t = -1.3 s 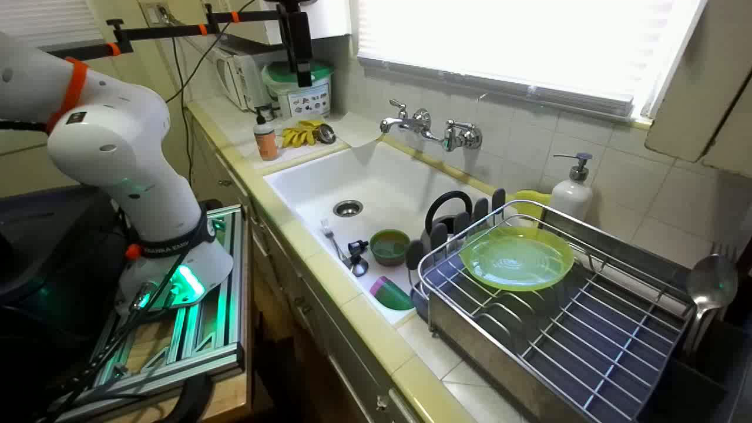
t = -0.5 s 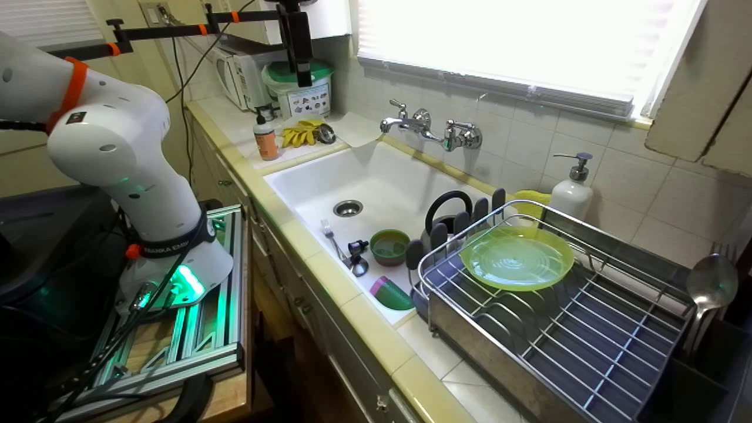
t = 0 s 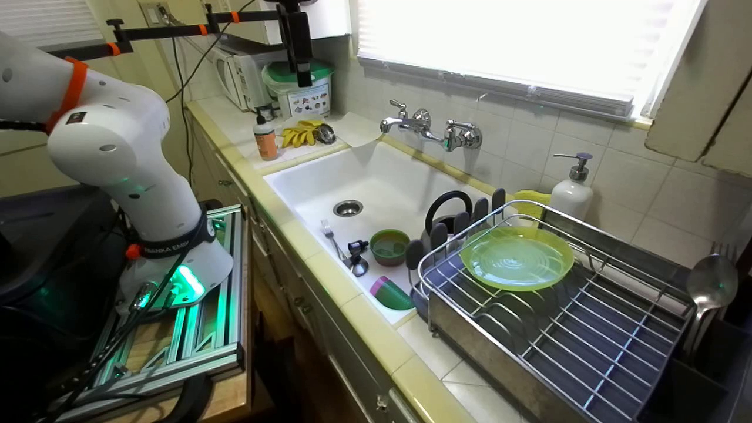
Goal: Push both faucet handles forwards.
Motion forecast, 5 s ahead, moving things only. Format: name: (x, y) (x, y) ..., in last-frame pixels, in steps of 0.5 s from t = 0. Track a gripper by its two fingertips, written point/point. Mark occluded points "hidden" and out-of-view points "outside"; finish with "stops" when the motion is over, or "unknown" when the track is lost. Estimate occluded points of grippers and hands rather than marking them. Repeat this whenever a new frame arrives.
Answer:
gripper: (306, 88)/(297, 75) (306, 88)/(297, 75) (313, 86)/(304, 75) (372, 77)/(357, 71) (434, 75)/(405, 74) (464, 87)/(432, 85) (468, 88)/(436, 85) (473, 85)/(441, 83) (491, 92)/(475, 92) (474, 104)/(474, 104) (473, 115)/(473, 115)

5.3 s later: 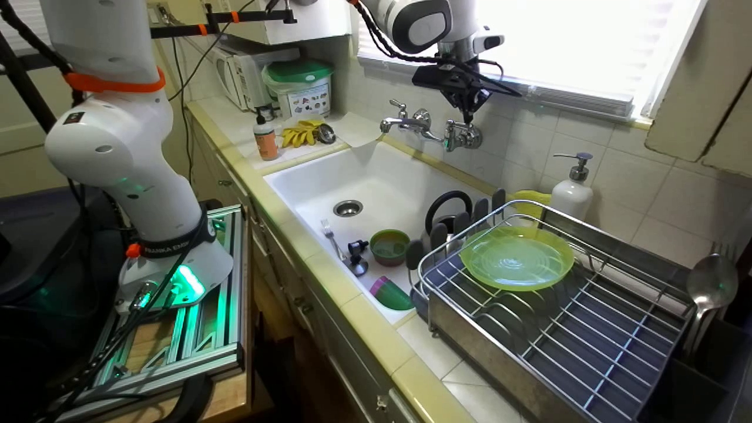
gripper: (469, 122)/(469, 122) (454, 126)/(453, 126) (459, 128)/(459, 128) (475, 112)/(475, 112) (477, 115)/(477, 114) (472, 126)/(472, 126) (471, 129)/(470, 128) (466, 130)/(466, 130) (458, 132)/(457, 132) (455, 107)/(455, 107) (440, 86)/(440, 86)

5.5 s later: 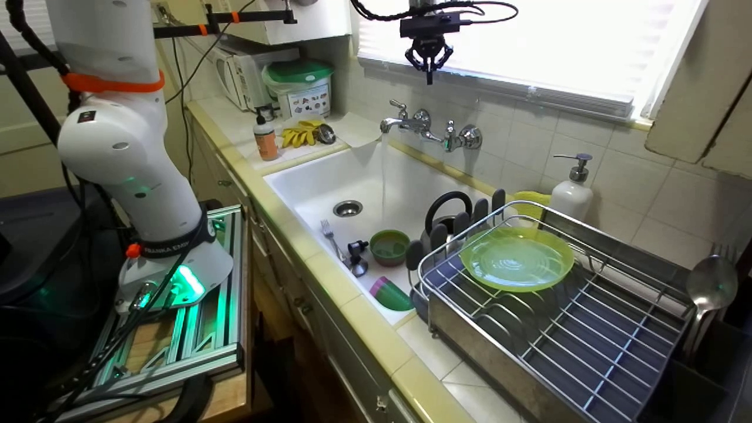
gripper: (431, 83)/(430, 83) (419, 85)/(419, 85) (392, 90)/(392, 90) (396, 90)/(395, 90) (402, 98)/(402, 98) (400, 104)/(400, 104) (394, 103)/(394, 103) (385, 107)/(384, 107) (382, 107)/(382, 107) (367, 81)/(366, 80) (331, 82)/(320, 75)

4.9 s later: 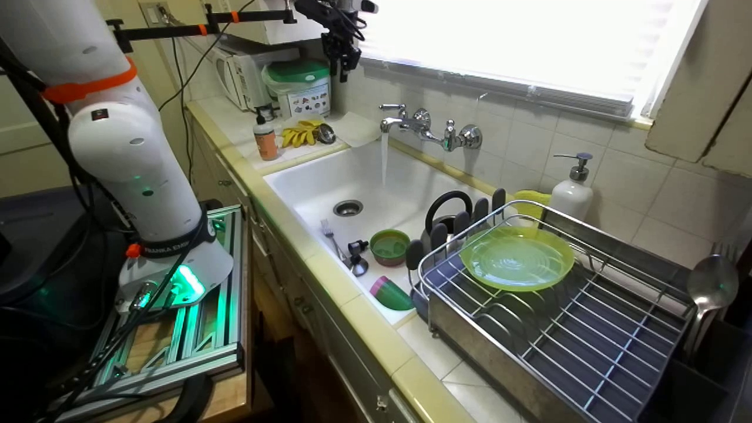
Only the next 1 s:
gripper: (343, 82)/(334, 76) (288, 64)/(279, 55) (266, 55)/(263, 47)

